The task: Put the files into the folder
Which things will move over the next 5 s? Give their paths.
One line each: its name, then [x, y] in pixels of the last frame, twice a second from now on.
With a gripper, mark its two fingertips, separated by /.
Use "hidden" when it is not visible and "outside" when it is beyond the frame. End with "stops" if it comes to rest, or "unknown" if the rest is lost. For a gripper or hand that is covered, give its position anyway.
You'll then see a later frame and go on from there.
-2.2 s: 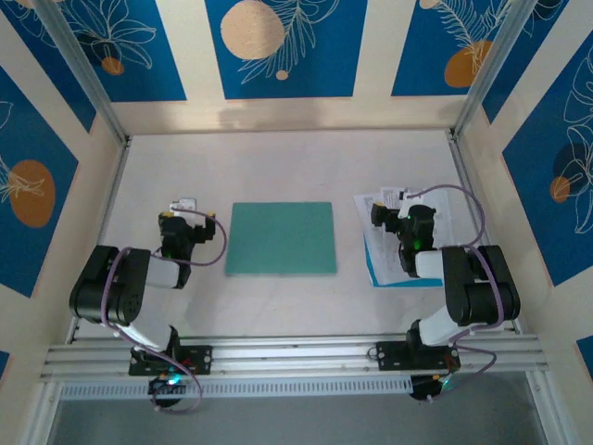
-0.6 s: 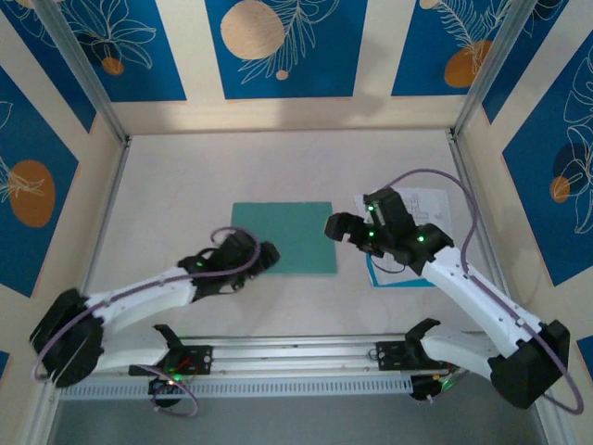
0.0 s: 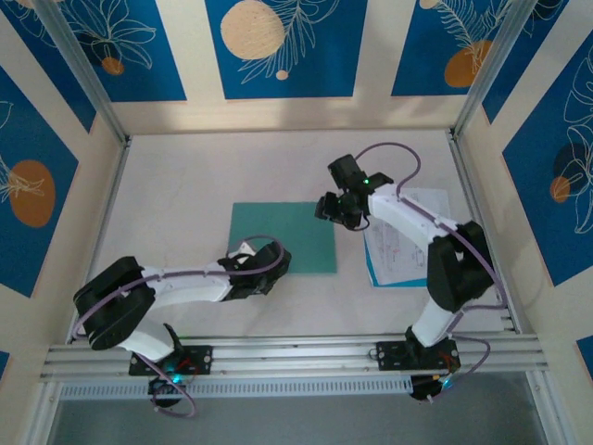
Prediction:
green folder: [282, 237] [282, 237] [278, 238] [282, 244] [289, 245] stops
robot's left gripper: [270, 276]/[283, 256] [266, 275]/[275, 256] [256, 268]/[264, 250] [243, 253]/[259, 239] [247, 237]/[269, 225] [281, 291]/[304, 280] [282, 301]/[303, 285] [277, 301]/[296, 285] [272, 297]/[289, 283] [271, 295]/[287, 281] [275, 293]/[288, 279]
robot's right gripper: [322, 216]/[338, 221] [312, 188]/[325, 196] [309, 195]/[320, 202] [321, 242]/[332, 249] [330, 250]/[344, 260] [331, 253]/[347, 264] [323, 257]/[339, 267] [326, 258]/[342, 268] [324, 260]/[340, 270] stops

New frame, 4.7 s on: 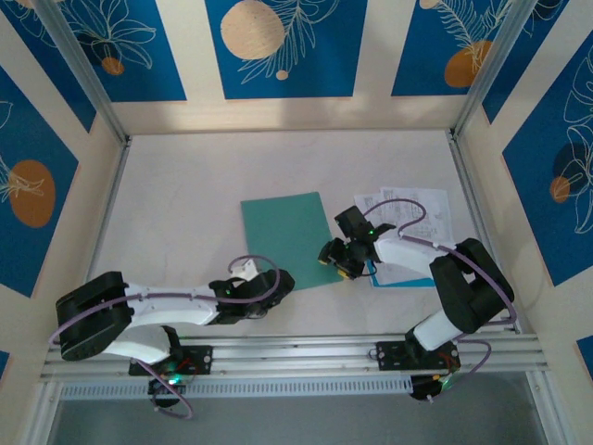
green folder: [292, 243] [288, 240] [287, 235] [287, 230] [290, 230] [293, 229] [293, 228] [293, 225] [292, 224] [290, 229] [289, 233]
robot's left gripper: [272, 294]/[288, 280] [277, 290]/[288, 277] [281, 280]/[287, 270] [286, 272]/[289, 266] [290, 265]/[290, 265] [294, 264]/[294, 264] [294, 266]/[294, 266] [288, 257]/[307, 249] [270, 247]/[298, 262] [287, 244]/[287, 244] [275, 249]/[275, 249]
robot's right gripper: [323, 261]/[339, 271] [319, 262]/[334, 272] [316, 262]/[330, 272] [313, 261]/[327, 271] [314, 259]/[327, 270] [319, 254]/[330, 265] [326, 252]/[326, 252] [322, 239]/[322, 240] [314, 221]/[314, 222] [315, 227]/[316, 227] [346, 209]/[359, 225]

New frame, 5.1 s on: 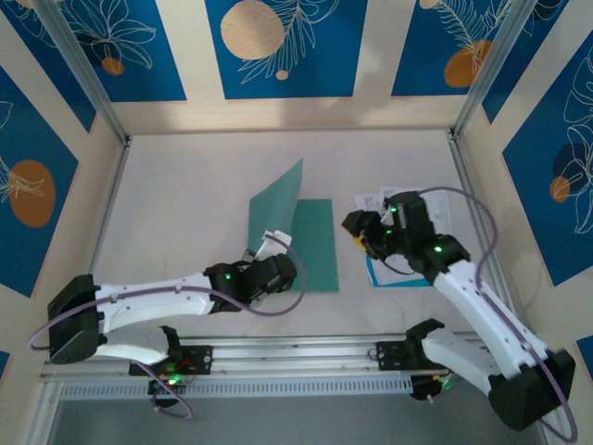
green folder: [289, 234] [285, 243] [277, 240] [259, 244] [263, 246] [267, 246] [273, 245] [280, 243] stops
robot's left gripper: [271, 251]/[271, 251] [252, 258]/[252, 258] [234, 262]/[239, 261] [166, 294]/[177, 282] [246, 254]/[261, 251] [306, 254]/[315, 253] [319, 249]/[327, 249] [326, 246]/[334, 245] [320, 248]/[330, 248] [343, 264]/[352, 264] [347, 264]/[355, 264]
robot's right gripper: [343, 223]/[354, 237] [295, 249]/[297, 250] [305, 259]/[306, 260] [311, 259]/[311, 260] [319, 235]/[327, 239] [398, 247]/[400, 251] [407, 259]/[408, 261] [402, 259]/[403, 261] stops

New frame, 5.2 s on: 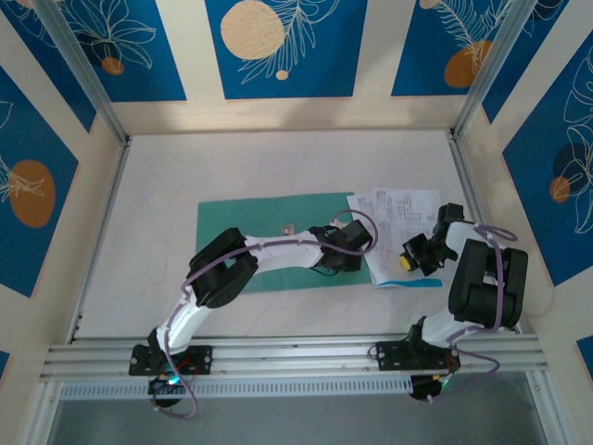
white printed sheet: [410, 233] [410, 234] [409, 235] [407, 235] [405, 235] [407, 233] [410, 232] [411, 231] [404, 226] [396, 221] [393, 220]
white printed sheet: [394, 234] [393, 234] [392, 235] [391, 235] [390, 235] [392, 235] [393, 235] [393, 235] [386, 229] [377, 223] [374, 222]
blue booklet: [401, 242] [401, 242] [401, 242] [401, 242] [401, 242] [401, 242] [401, 242] [399, 241] [390, 235] [380, 229] [377, 227]
robot's left gripper: [345, 263]/[353, 263] [338, 268]/[345, 268] [346, 268]/[354, 268] [344, 261]/[351, 261] [341, 252]/[348, 251] [343, 251]/[354, 252] [312, 239]/[329, 239] [285, 248]/[299, 248] [300, 240]/[312, 240] [313, 242]/[329, 244] [328, 261]/[345, 263]
robot's right gripper: [403, 262]/[404, 264] [404, 263]/[404, 265] [401, 264]/[402, 265] [400, 264]/[401, 265] [399, 264]/[399, 265] [398, 265]/[401, 269] [427, 243]/[433, 256] [430, 259]/[436, 270] [419, 258]/[426, 268] [408, 253]/[414, 261] [405, 251]/[411, 258]

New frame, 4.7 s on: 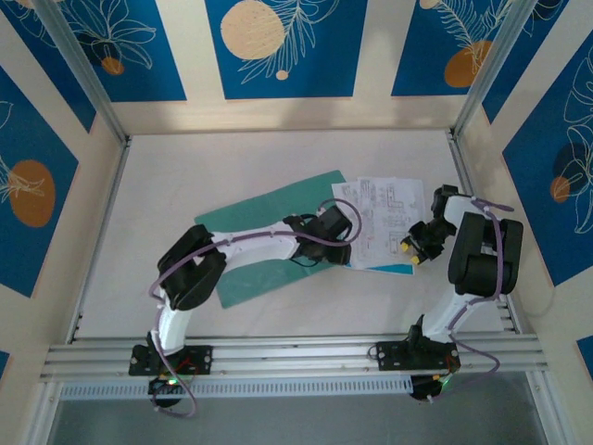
white printed sheet: [393, 220] [393, 220] [393, 220] [387, 220] [374, 222] [371, 223] stops
white printed sheet: [374, 222] [374, 222] [374, 222] [370, 222] [360, 225] stops
blue booklet: [377, 227] [377, 227] [377, 227] [372, 229] [361, 232] stops
robot's left gripper: [326, 253]/[343, 255] [330, 259]/[347, 261] [335, 257]/[346, 258] [340, 256]/[342, 256] [324, 263]/[324, 263] [317, 266]/[326, 263] [342, 253]/[357, 249] [339, 252]/[354, 250] [339, 255]/[353, 253] [341, 254]/[351, 253] [346, 252]/[346, 252]
robot's right gripper: [405, 251]/[412, 259] [405, 251]/[411, 259] [405, 251]/[411, 258] [405, 251]/[411, 258] [389, 229]/[402, 243] [377, 227]/[389, 237] [397, 236]/[406, 245] [398, 241]/[406, 250] stops

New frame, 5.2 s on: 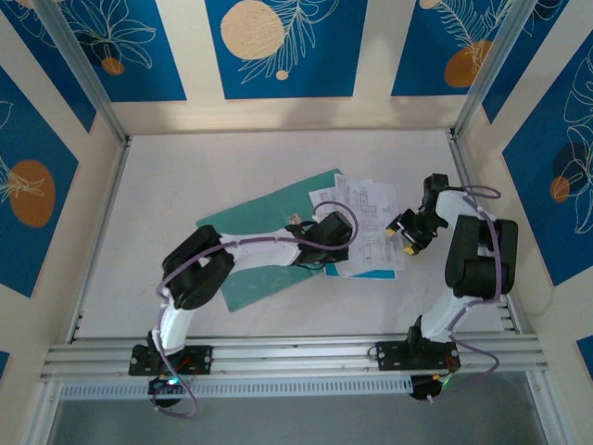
white printed sheet: [367, 222] [319, 228] [293, 233] [285, 235] [281, 236] [278, 235] [280, 231] [290, 222] [306, 213] [303, 220] [296, 222]
robot's left gripper: [341, 251]/[341, 251] [286, 257]/[286, 257] [255, 264]/[255, 264] [251, 266]/[251, 266] [251, 267]/[251, 267] [251, 266]/[251, 266] [251, 266]/[251, 266] [226, 273]/[237, 269] [215, 287]/[216, 286] stops
robot's right gripper: [390, 234]/[404, 247] [356, 219]/[370, 231] [314, 223]/[328, 231] [306, 224]/[319, 231] [299, 224]/[310, 230] [288, 228]/[296, 232] [291, 243]/[294, 243] [311, 226]/[312, 226] [324, 225]/[325, 224] [320, 234]/[321, 233] [312, 238]/[312, 238]

